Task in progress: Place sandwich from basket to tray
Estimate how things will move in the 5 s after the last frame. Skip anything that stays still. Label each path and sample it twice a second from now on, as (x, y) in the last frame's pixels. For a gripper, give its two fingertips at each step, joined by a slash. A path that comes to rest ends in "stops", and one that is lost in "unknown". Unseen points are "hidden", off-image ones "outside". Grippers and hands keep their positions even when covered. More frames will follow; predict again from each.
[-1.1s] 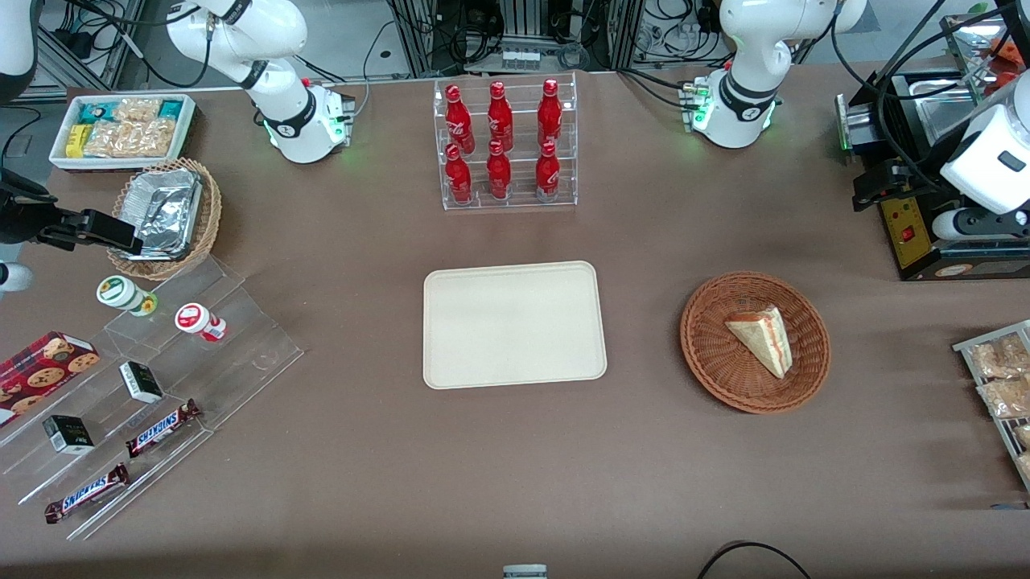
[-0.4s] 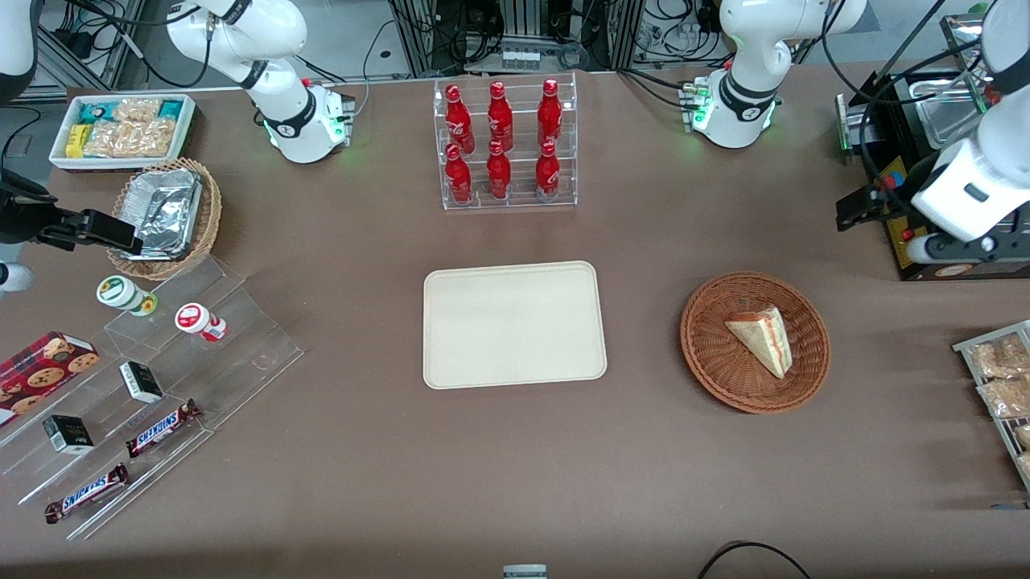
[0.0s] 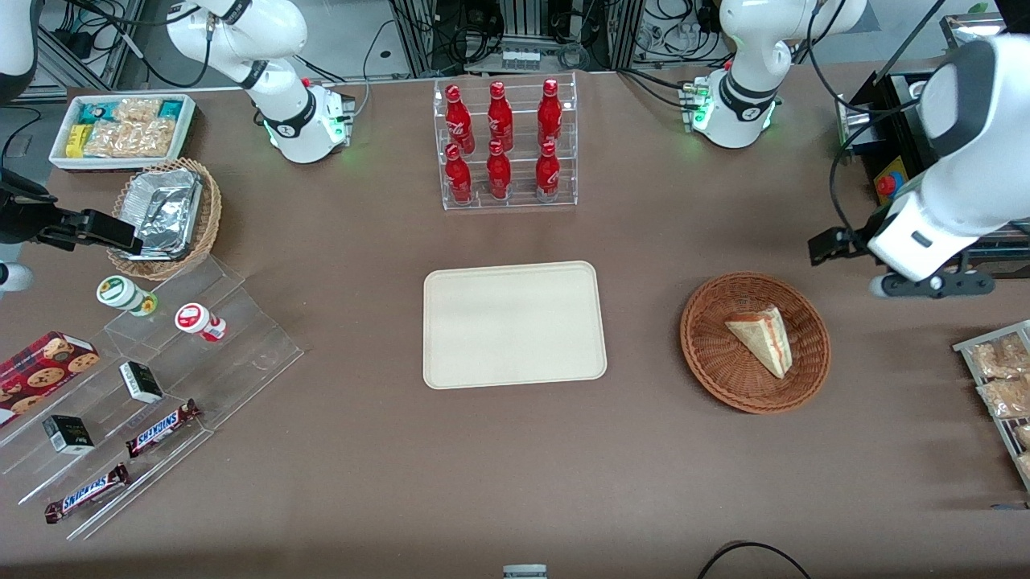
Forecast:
triangular sandwich: (764, 339) (764, 339) (764, 339) (764, 339) (764, 339) (764, 339) (763, 339) (745, 337) (695, 336) (627, 333) (582, 329)
gripper: (816, 259)/(875, 257) (783, 295)/(834, 294) (774, 309)/(823, 303) (775, 328)/(811, 303) (767, 327)/(798, 299) (756, 339)/(784, 310) (757, 334)/(772, 318) (744, 325)/(751, 320) (700, 316)/(708, 315) (626, 313)/(634, 312) (560, 310)/(567, 308)

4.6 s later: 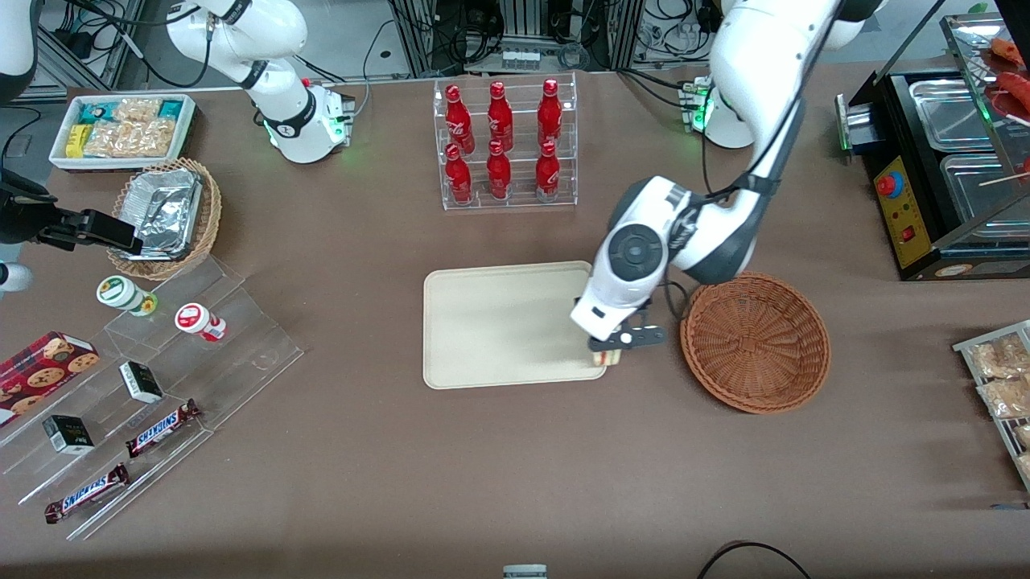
triangular sandwich: (605, 331) (572, 328) (539, 324) (517, 322) stops
gripper: (605, 312)/(613, 311) (545, 308)/(553, 306) (515, 303)/(522, 302) (513, 306)/(520, 304) (498, 309)/(526, 301) (491, 293)/(537, 280) (541, 297)/(591, 284) (639, 309)/(693, 300) (745, 292)/(804, 291) (819, 248)/(881, 250) (867, 203)/(933, 203)

